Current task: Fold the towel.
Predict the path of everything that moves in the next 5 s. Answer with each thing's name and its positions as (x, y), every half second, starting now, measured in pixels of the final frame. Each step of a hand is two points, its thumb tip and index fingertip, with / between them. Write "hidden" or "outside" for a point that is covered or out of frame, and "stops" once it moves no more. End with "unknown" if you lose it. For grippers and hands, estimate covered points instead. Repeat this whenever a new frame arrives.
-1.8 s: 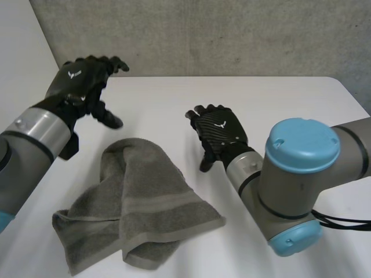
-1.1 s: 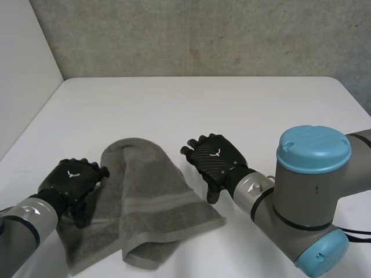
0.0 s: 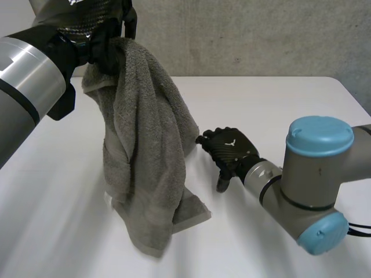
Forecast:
gray towel: (147, 146) (140, 150) (148, 114) (174, 137) (178, 144) (184, 153) (188, 143) (185, 123) (183, 140) (180, 157) (180, 156)
left robot hand: (111, 71)/(130, 44) (107, 69)/(125, 43) (100, 62)/(117, 37) (114, 118)/(129, 96) (113, 133)/(126, 112) (114, 149)/(128, 127) (102, 135)/(115, 108) (85, 104)/(99, 71) (103, 119)/(113, 93) (120, 134)/(128, 114) (123, 137)/(130, 118)
right robot hand: (221, 190)/(198, 141) (183, 189)/(167, 156) (197, 132)/(186, 102) (226, 137)/(208, 110) (235, 135)/(212, 106) (235, 145)/(212, 117) (255, 129)/(228, 99) (275, 105)/(244, 68) (260, 147)/(228, 105) (245, 189)/(212, 142) (251, 169)/(224, 128)

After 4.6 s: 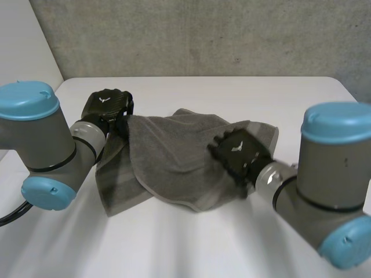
gray towel: (180, 159) (180, 155) (181, 150) (189, 149) (194, 104) (159, 35) (190, 127) (202, 150) (203, 151) (196, 143) (208, 115)
left robot hand: (123, 137)/(130, 118) (123, 137)/(130, 118) (124, 137)/(131, 118) (130, 150)/(140, 129) (138, 170)/(154, 145) outside (143, 191)/(168, 162) (131, 179)/(158, 134) (135, 159)/(154, 127) (129, 133)/(143, 114) (68, 74)/(79, 54)
right robot hand: (243, 195)/(210, 148) (252, 164)/(226, 124) (262, 133)/(243, 99) (276, 122)/(259, 96) (288, 132)/(268, 112) (271, 21)/(260, 0) (281, 139)/(264, 117) (302, 161)/(286, 138) (304, 164)/(287, 141) (313, 141)/(298, 117) (338, 78)/(316, 51)

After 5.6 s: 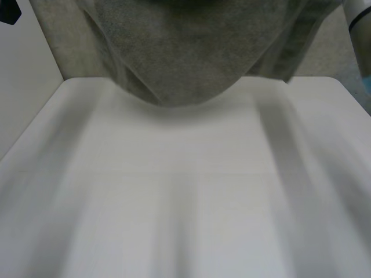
gray towel: (194, 39) (202, 101) (208, 149) stops
right robot hand: outside outside (310, 186)/(283, 154) (311, 206)/(283, 167) (311, 207)/(286, 168) (310, 205)/(286, 166) (310, 204)/(287, 165) (309, 204)/(287, 163) (307, 198)/(286, 161) (307, 197)/(287, 159) (308, 186)/(291, 158)

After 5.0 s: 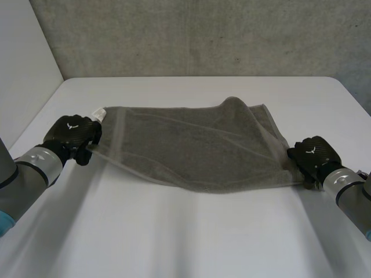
gray towel: (205, 148) (203, 147) (200, 146) (200, 154) (202, 159) (203, 154) (203, 151) (203, 151) (208, 151) (214, 152) (216, 155)
left robot hand: (83, 163)/(96, 144) (83, 163)/(96, 144) (72, 155)/(84, 136) (58, 159)/(73, 139) (74, 151)/(86, 133) (96, 135)/(102, 120) (106, 129)/(111, 96) (113, 148)/(123, 99) (114, 161)/(128, 107) (113, 161)/(126, 106) (113, 161)/(125, 105)
right robot hand: (308, 186)/(291, 158) (308, 182)/(290, 158) (322, 170)/(303, 148) (344, 171)/(318, 149) (323, 155)/(302, 137) (296, 134)/(285, 119) (302, 126)/(293, 96) (307, 155)/(292, 117) (317, 169)/(301, 141) (279, 166)/(265, 145) (203, 170)/(190, 149)

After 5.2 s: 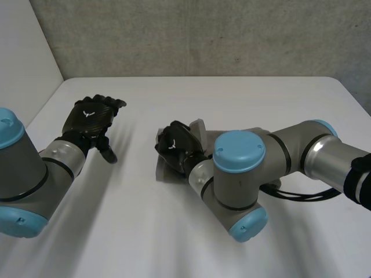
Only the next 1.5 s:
gray towel: (217, 156) (217, 158) (212, 156) (191, 148)
left robot hand: (113, 160)/(125, 104) (116, 165)/(128, 108) (117, 162)/(128, 105) (113, 145)/(121, 85)
right robot hand: (173, 171)/(159, 150) (246, 164)/(222, 127) (249, 180)/(231, 156) (163, 180)/(148, 156)

